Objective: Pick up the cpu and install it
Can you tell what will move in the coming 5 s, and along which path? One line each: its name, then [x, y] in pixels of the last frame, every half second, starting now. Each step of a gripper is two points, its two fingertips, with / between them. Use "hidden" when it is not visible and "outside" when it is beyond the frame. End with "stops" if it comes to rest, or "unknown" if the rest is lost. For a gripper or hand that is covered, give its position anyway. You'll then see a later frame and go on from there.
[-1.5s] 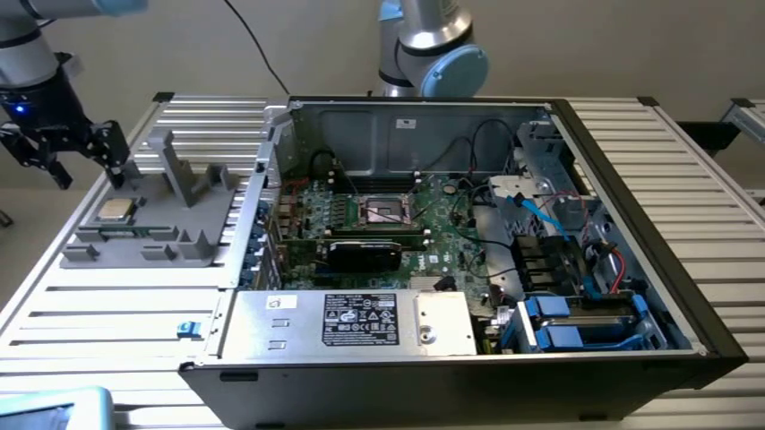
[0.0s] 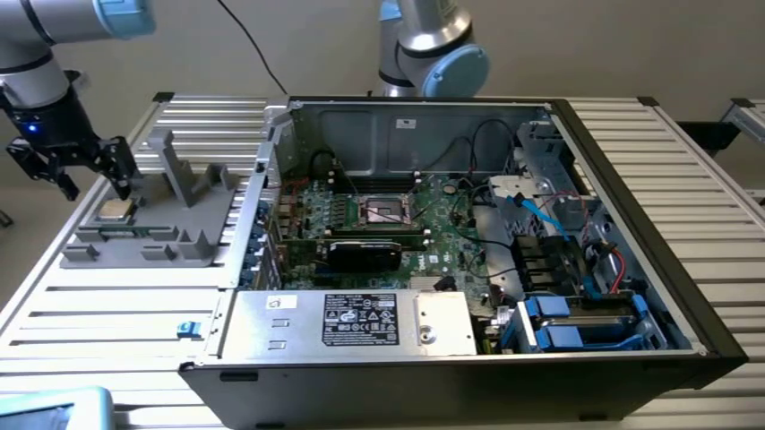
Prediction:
gripper: [123, 196]/[76, 197] [127, 198]/[80, 198] [131, 199]/[84, 200] [131, 200]/[84, 200] [132, 200]/[85, 201] [132, 200]/[85, 201] [132, 201]/[86, 201] [133, 202]/[87, 202] stops

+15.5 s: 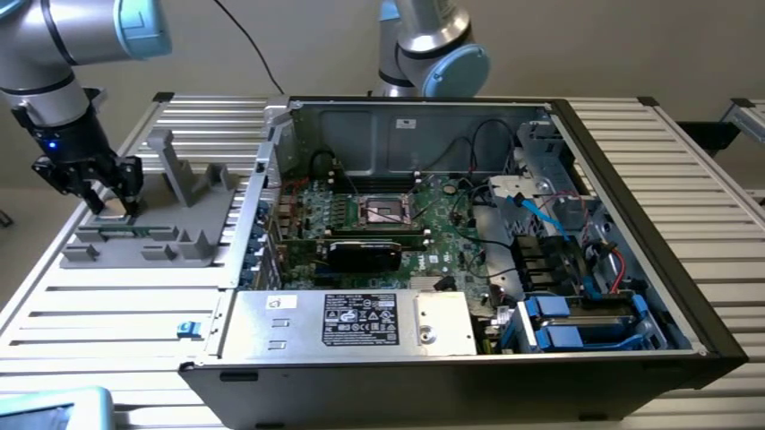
square CPU chip: [115, 209] [111, 205] [105, 196] [99, 186] [94, 175] [90, 163] [86, 151] [85, 137] [86, 123] [86, 109] [101, 104]
gripper: [130, 210]/[100, 210] [129, 208]/[98, 208] [123, 200]/[92, 199] [117, 189]/[85, 189] [112, 178]/[79, 178] [109, 167]/[75, 166] [105, 154]/[70, 153] [104, 141]/[68, 140] [105, 127]/[68, 126] [108, 112]/[70, 110] [117, 99]/[77, 97]

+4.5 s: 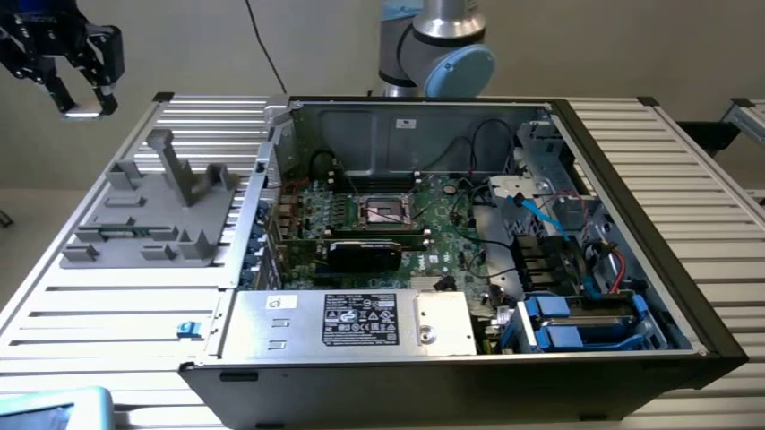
square CPU chip: [86, 109] [101, 104] [116, 99] [131, 94] [146, 90] [164, 90] [182, 90] [201, 91] [220, 91] [236, 91] [252, 92]
gripper: [108, 112]/[70, 110] [117, 99]/[77, 97] [132, 94]/[93, 93] [150, 93]/[110, 91] [168, 93]/[129, 91] [186, 93]/[147, 91] [204, 93]/[165, 91] [223, 94]/[184, 92] [241, 94]/[203, 93] [258, 95]/[220, 93] [273, 96]/[235, 94]

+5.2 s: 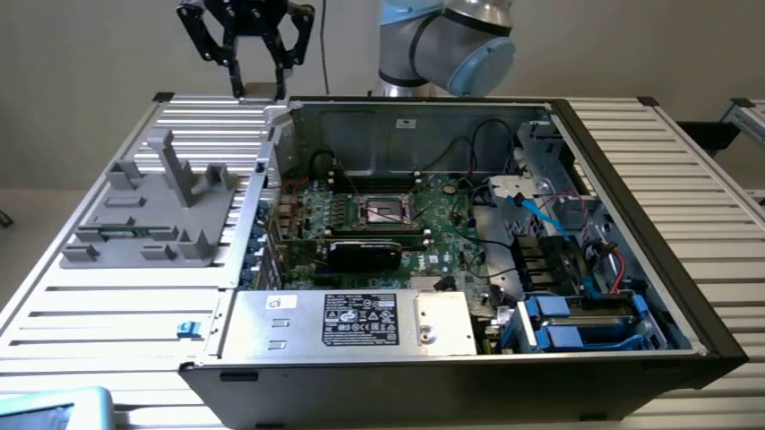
square CPU chip: [258, 92] [273, 95] [286, 98] [296, 103] [308, 109] [318, 115] [330, 121] [341, 127] [353, 133] [363, 139] [372, 144]
gripper: [279, 96]/[241, 94] [294, 99]/[256, 97] [307, 102]/[269, 100] [316, 106]/[279, 105] [326, 113]/[290, 111] [336, 120]/[300, 118] [348, 126]/[313, 125] [360, 132]/[325, 131] [370, 138]/[336, 136] [380, 143]/[346, 142] [388, 149]/[355, 148]

